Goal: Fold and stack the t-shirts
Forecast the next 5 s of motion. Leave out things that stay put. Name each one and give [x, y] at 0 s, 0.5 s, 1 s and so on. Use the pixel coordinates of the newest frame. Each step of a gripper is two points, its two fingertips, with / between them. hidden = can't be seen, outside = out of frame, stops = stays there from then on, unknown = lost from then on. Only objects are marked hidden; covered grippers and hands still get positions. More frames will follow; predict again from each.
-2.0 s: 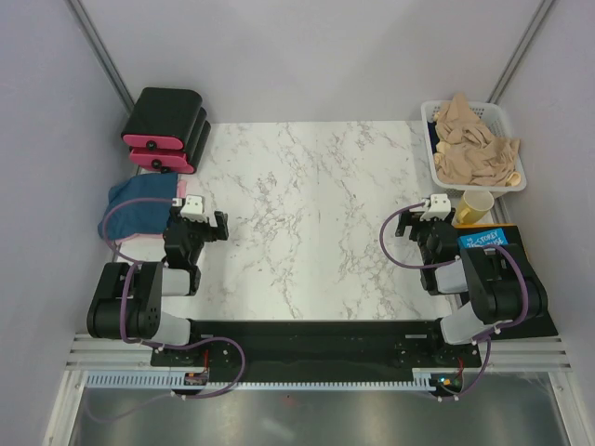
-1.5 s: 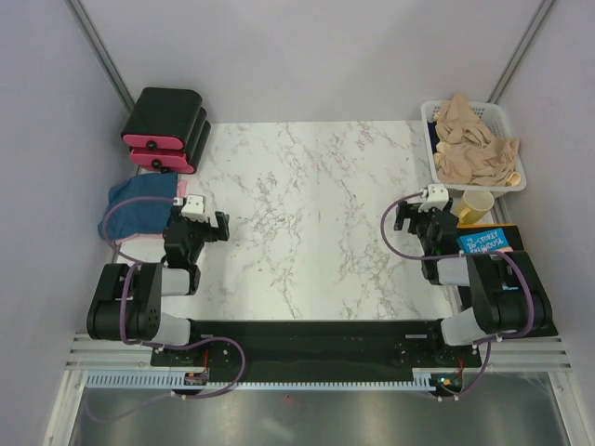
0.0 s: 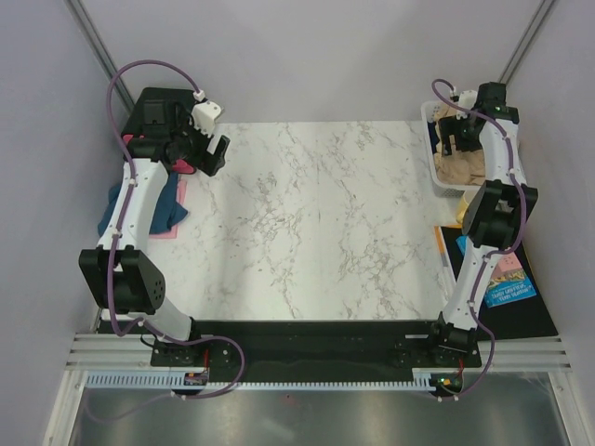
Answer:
tan t-shirt: [474, 146] [474, 146] [473, 146] [471, 136] [470, 95] [422, 65] [332, 77] [322, 169] [322, 183] stops
robot's left gripper: [199, 145]/[224, 163] [203, 145]/[228, 164] [209, 146]/[233, 165] [214, 146]/[237, 166] [233, 146]/[252, 166] [237, 139]/[257, 160] [235, 133]/[256, 153] [238, 137]/[258, 158] [245, 159]/[260, 182] [253, 183]/[262, 209] [253, 183]/[263, 209]
robot's right gripper: [444, 155]/[469, 150] [443, 157]/[459, 153] [455, 158]/[455, 158] [474, 120]/[474, 120] [498, 12]/[498, 12] outside outside [385, 124]/[385, 124] [394, 160]/[408, 139] [381, 198]/[383, 170] [375, 241]/[371, 217]

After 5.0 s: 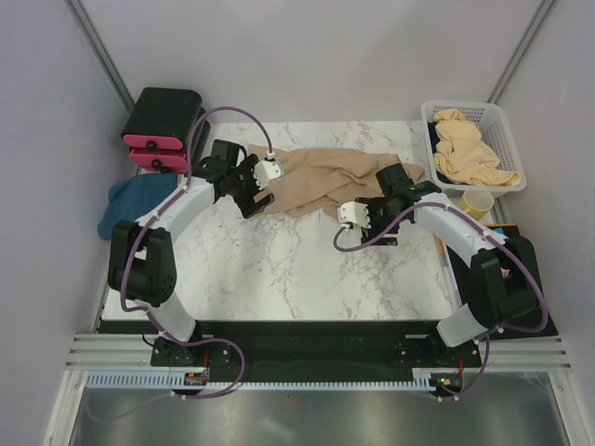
tan t-shirt: [325, 181] [325, 181] [326, 180] [329, 176] [332, 172] [333, 171] [333, 173] [329, 182] [320, 192] [322, 189] [325, 185]
robot's left gripper: [253, 184]/[263, 210] [249, 181]/[261, 208] [250, 184]/[262, 210] [288, 189]/[296, 215] [299, 187]/[307, 214] [288, 184]/[297, 208] [290, 183]/[290, 183] [274, 209]/[274, 209] [270, 185]/[270, 193] [262, 155]/[269, 183] [258, 202]/[265, 226]
robot's right gripper: [375, 243]/[371, 218] [367, 226]/[366, 213] [373, 191]/[373, 191] [385, 120]/[385, 120] [387, 108]/[387, 108] [389, 102]/[389, 102] [393, 104]/[393, 104] [398, 107]/[398, 107] [397, 110]/[397, 110] [395, 115]/[395, 115] [394, 120]/[394, 120]

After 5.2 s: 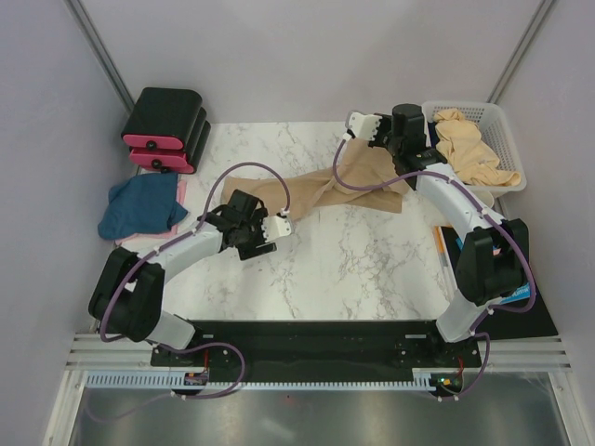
tan t-shirt: [325, 184] [325, 184] [325, 184] [325, 182] [312, 176] [318, 186] [329, 182] [344, 162] [341, 169] stops
robot's left gripper: [251, 229]/[256, 251] [248, 224]/[255, 243] [253, 230]/[253, 230] [237, 161]/[237, 161] [223, 131]/[223, 131] [216, 172]/[216, 172] [213, 131]/[213, 131] [206, 49]/[206, 49] [262, 135]/[267, 156] [279, 129]/[283, 154] [289, 153]/[291, 177]
robot's right gripper: [394, 120]/[394, 120] [393, 120]/[393, 120] [393, 120]/[393, 120] [398, 111]/[398, 111] [410, 103]/[410, 103] [430, 163]/[430, 163] [421, 113]/[421, 113] [429, 21]/[429, 21] [404, 129]/[404, 129] [401, 167]/[401, 167] [400, 163]/[400, 163]

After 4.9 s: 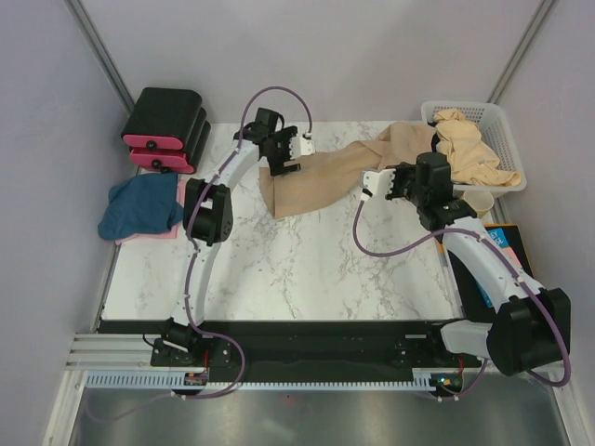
tan t-shirt: [346, 170] [337, 187] [335, 195] [335, 196] [335, 196] [335, 196] [334, 196] [330, 186] [328, 143] [325, 116] [320, 142]
robot's left gripper: [288, 147]/[290, 172] [287, 179]/[287, 198] [271, 200]/[274, 218] [282, 171]/[287, 185] [271, 183]/[277, 196] [272, 188]/[277, 199] [276, 197]/[276, 197] [270, 173]/[270, 173] [223, 44]/[223, 44] [174, 56]/[174, 56] [166, 39]/[166, 39]
robot's right gripper: [400, 164]/[400, 164] [399, 151]/[399, 151] [401, 153]/[401, 153] [397, 156]/[397, 156] [397, 155]/[397, 155] [397, 155]/[397, 155] [397, 154]/[397, 154] [398, 145]/[398, 145] [421, 78]/[421, 78] [484, 33]/[484, 33] outside

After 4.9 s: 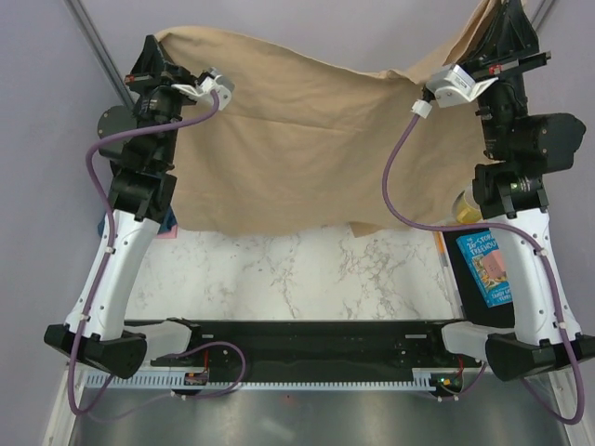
tan t-shirt: [321, 139] [314, 162] [320, 64] [310, 134] [315, 188] [317, 197] [329, 156] [339, 119] [334, 129] [339, 83] [339, 87]
robot's left gripper: [156, 36]/[156, 36] [219, 25]/[219, 25] outside [231, 165]/[231, 165] [240, 217]/[240, 217] [240, 234]/[240, 234] [225, 96]/[225, 96] [195, 4]/[195, 4] [203, 19]/[203, 19] outside [207, 26]/[207, 26]
robot's right gripper: outside [424, 16]/[424, 16] outside [404, 151]/[404, 151] [409, 224]/[409, 224] [415, 222]/[415, 222] [450, 70]/[450, 70] outside outside outside outside

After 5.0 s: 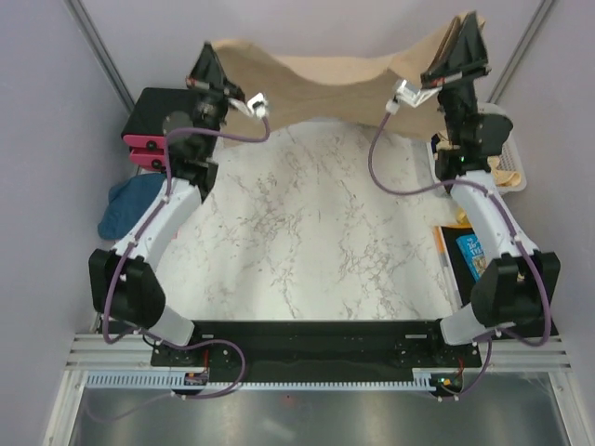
tan t-shirt: [339, 88] [333, 170] [332, 188] [331, 204] [328, 213] [327, 217] stops
robot's left gripper: [211, 43]/[211, 43] [237, 181]/[237, 181] [241, 220]/[241, 220] [232, 246]/[232, 246] [217, 269]/[217, 269] [210, 272]/[210, 272] [209, 274]/[209, 274] [211, 266]/[205, 275] [211, 269]/[206, 276] [211, 269]/[207, 274] [212, 263]/[209, 269]
robot's right gripper: [467, 14]/[467, 14] [428, 124]/[428, 124] [411, 189]/[411, 189] [414, 231]/[414, 231] [418, 268]/[418, 268] [421, 290]/[421, 290] [420, 306]/[413, 295] [418, 315]/[403, 291] [414, 298]/[406, 285] [419, 294]/[407, 276] [422, 298]/[409, 278]

